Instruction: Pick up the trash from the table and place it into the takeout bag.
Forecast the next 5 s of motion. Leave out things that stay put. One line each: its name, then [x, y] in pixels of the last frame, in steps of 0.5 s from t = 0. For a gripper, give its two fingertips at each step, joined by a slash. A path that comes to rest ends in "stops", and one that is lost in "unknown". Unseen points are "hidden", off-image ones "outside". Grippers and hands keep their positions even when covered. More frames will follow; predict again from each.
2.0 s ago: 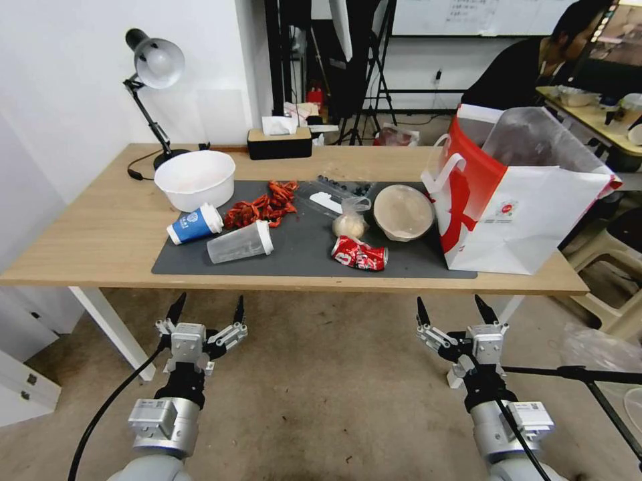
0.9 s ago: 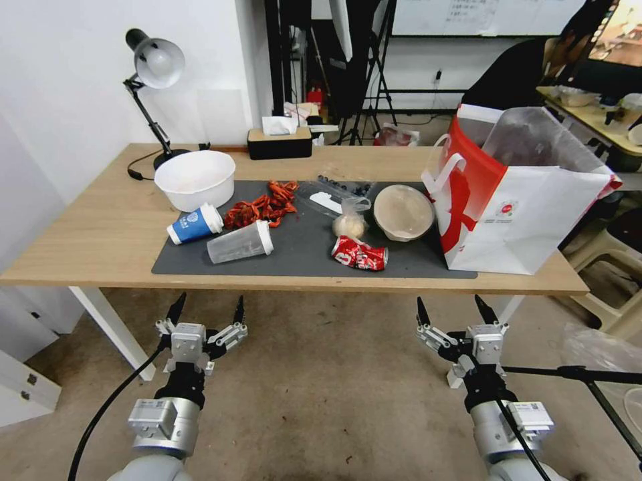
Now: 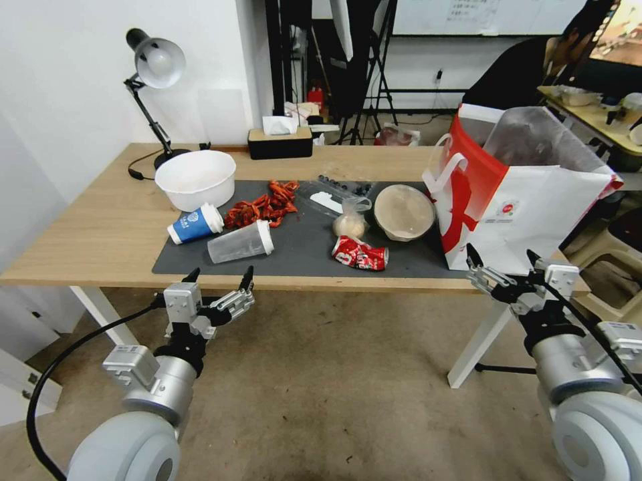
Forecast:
crushed red soda can: [359, 255] [359, 255] [359, 255] [359, 255] [357, 252] [351, 241] [410, 176] [516, 78] hidden hidden hidden
robot's left gripper: [201, 271]/[252, 269] [198, 270]/[249, 268] [192, 276]/[243, 273] [188, 277]/[239, 273] stops
robot's right gripper: [530, 251]/[472, 246] [473, 239]/[424, 240] [415, 241]/[376, 250] [392, 246]/[358, 256] [386, 251]/[363, 257] [385, 253]/[369, 257] [401, 191]/[386, 195] [551, 97]/[527, 92] [579, 130]/[534, 121] [514, 131]/[466, 128] [484, 223]/[430, 229]

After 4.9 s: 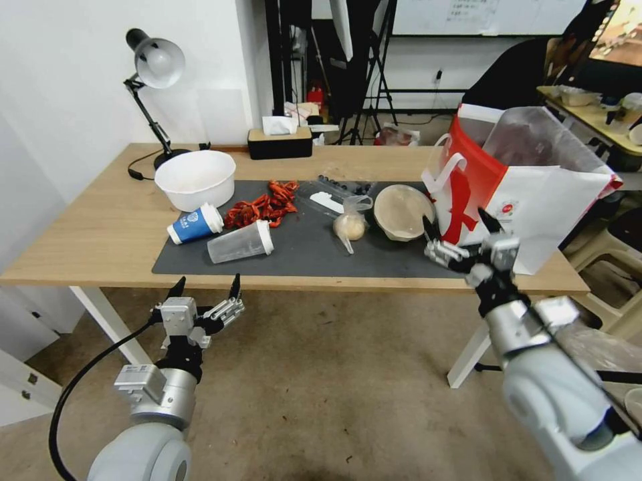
beige disposable bowl: [403, 212] [403, 212] [403, 212] [403, 212] [403, 210] [405, 196] [406, 183] [442, 138] [501, 73] [537, 98] [528, 134]
robot's right gripper: [480, 209]/[426, 217] [479, 263]/[428, 264] [463, 260]/[417, 254] [436, 242]/[401, 226] [423, 242]/[400, 227] [419, 238]/[413, 234] [429, 226]/[429, 226] [433, 178]/[432, 177] [517, 106]/[517, 106] [580, 130]/[580, 130] [591, 128]/[554, 124]

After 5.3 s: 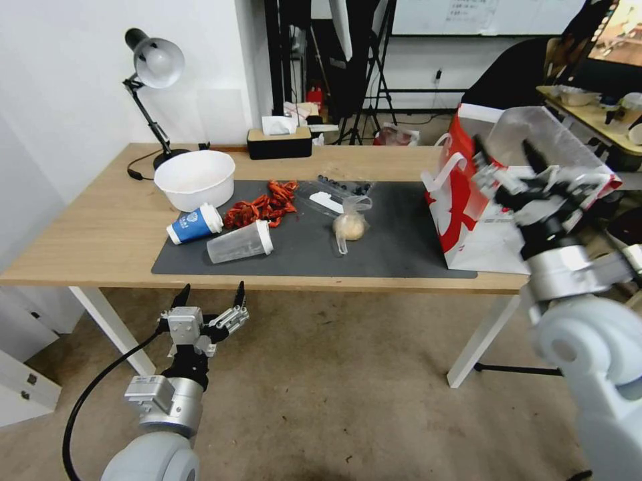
plastic-wrapped bun: [350, 224] [350, 224] [350, 224] [350, 224] [350, 224] [350, 224] [350, 224] [350, 222] [349, 217] [350, 211] [385, 163]
robot's right gripper: [526, 142]/[477, 139] [491, 213]/[437, 217] [483, 271]/[431, 270] [468, 254]/[418, 253] [428, 230]/[385, 229] [407, 229]/[369, 230] [388, 221]/[352, 224] [377, 220]/[342, 224] [363, 219]/[341, 222] [353, 218]/[349, 219] [362, 178]/[360, 178]

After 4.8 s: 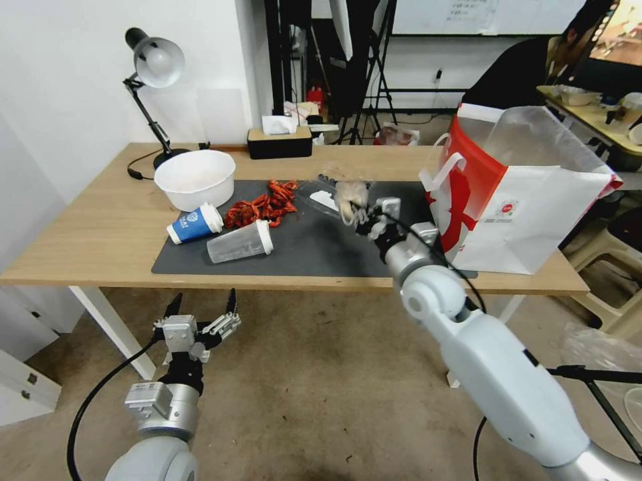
plastic-wrapped bun: [351, 197] [424, 124] [521, 101] hidden hidden hidden hidden hidden hidden hidden hidden
robot's left gripper: [183, 295]/[234, 290] [185, 293]/[236, 290] [190, 293]/[241, 290] [189, 294]/[240, 291] [190, 294]/[241, 291] [188, 293]/[239, 290] [190, 293]/[240, 290] [189, 293]/[240, 290] [191, 291]/[241, 289] [193, 264]/[241, 268] [198, 238]/[239, 250]
robot's right gripper: [354, 205]/[352, 205] [425, 126]/[423, 126] [526, 99]/[523, 99] [534, 127]/[509, 122] [554, 117]/[504, 104] [520, 106]/[471, 96] [495, 168]/[437, 173] [491, 250]/[437, 250] [486, 272]/[434, 269] [482, 272]/[431, 269] [479, 270]/[428, 267]

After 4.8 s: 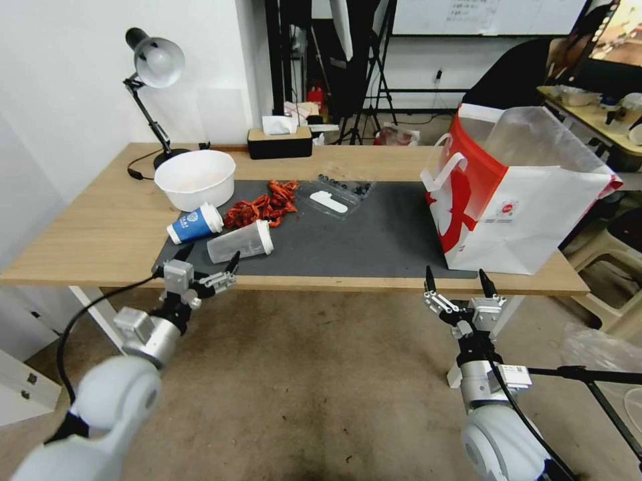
clear plastic cup with white lid: [241, 243] [241, 243] [241, 243] [242, 243] [247, 240] [253, 230] [302, 194] [362, 153] [421, 112] [486, 95] [542, 103]
robot's left gripper: [195, 247]/[240, 255] [207, 239]/[243, 256] [208, 233]/[238, 255] [217, 236]/[241, 262] [226, 243]/[240, 262] [228, 241]/[239, 257] [261, 201]/[272, 219] [309, 157]/[319, 175] [365, 123]/[375, 143] [450, 99]/[460, 122] [519, 105]/[529, 129]

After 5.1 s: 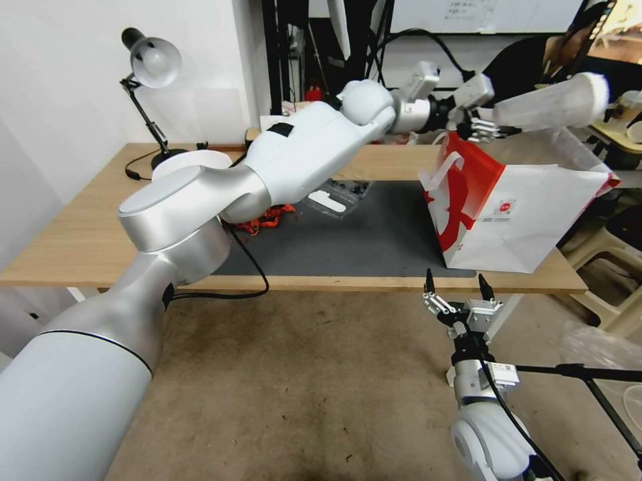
clear plastic cup with white lid: [553, 105] [511, 150] [518, 147] stops
robot's left gripper: [517, 105]/[527, 129] [488, 99]/[504, 136] [472, 71]/[501, 106] [379, 74]/[414, 93] [308, 102]/[343, 113] [249, 134]/[285, 142] [210, 169]/[249, 174] [172, 225]/[217, 228] [169, 256]/[214, 255] [172, 263]/[217, 265] [172, 237]/[216, 243]

